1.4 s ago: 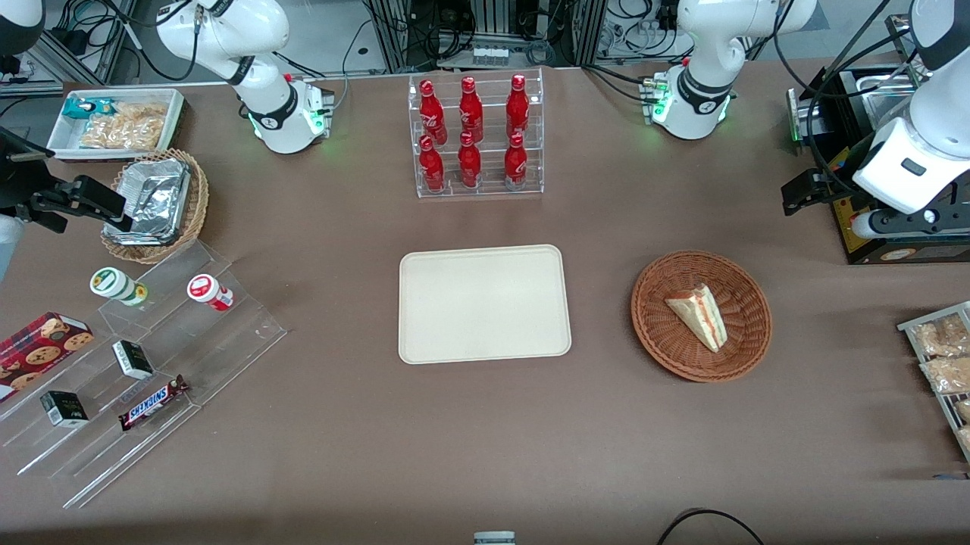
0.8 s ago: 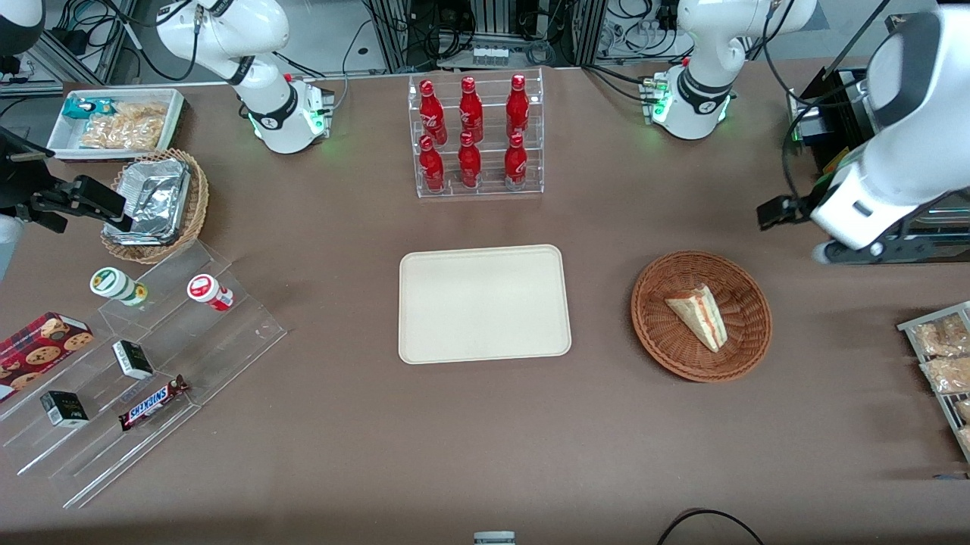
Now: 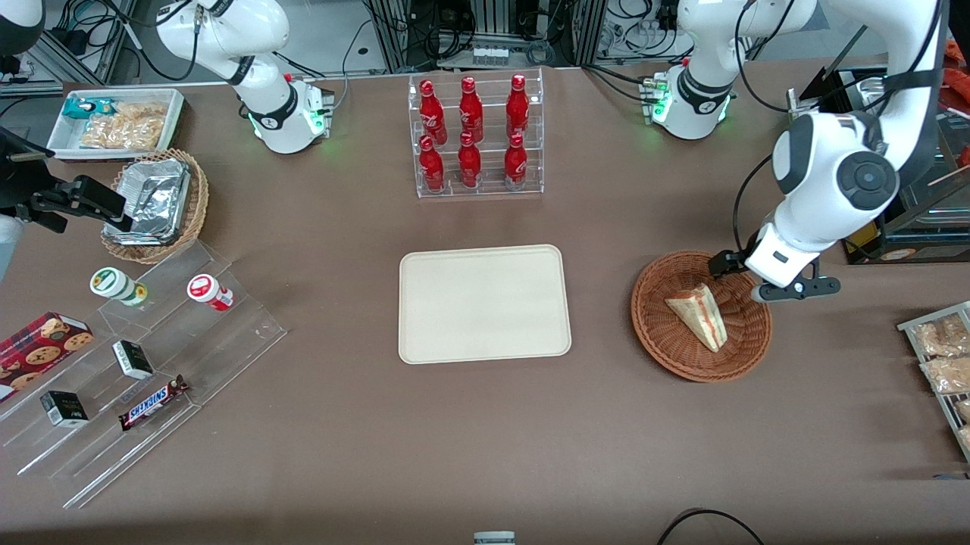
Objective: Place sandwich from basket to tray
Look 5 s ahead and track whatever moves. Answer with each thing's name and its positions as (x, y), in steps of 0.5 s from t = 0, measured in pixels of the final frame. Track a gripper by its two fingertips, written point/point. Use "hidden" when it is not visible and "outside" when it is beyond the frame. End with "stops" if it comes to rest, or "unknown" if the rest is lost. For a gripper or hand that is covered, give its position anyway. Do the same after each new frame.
wrapped triangular sandwich: (699, 315) (699, 315) (699, 315) (700, 313) (702, 311) (680, 308) (622, 303) (552, 305) (502, 304) (484, 304) (480, 306)
gripper: (717, 276)/(762, 270) (703, 297)/(739, 277) (689, 311)/(716, 284) (685, 316)/(712, 289) (692, 311)/(704, 300) (699, 302)/(705, 298) (619, 291)/(625, 288) (542, 290)/(548, 287) (490, 290)/(496, 288) (478, 290)/(484, 288) (474, 292)/(484, 290)

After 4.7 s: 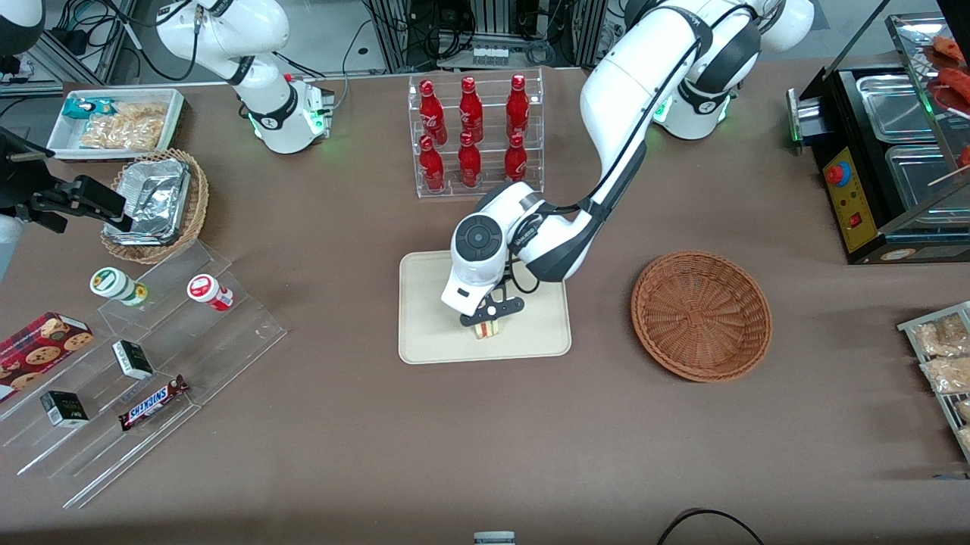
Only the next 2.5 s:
gripper: (477, 292)/(483, 290) (464, 293)/(486, 287) (459, 276)/(503, 265) (527, 277)/(574, 263) (617, 282)/(666, 268) (702, 249)/(756, 243)

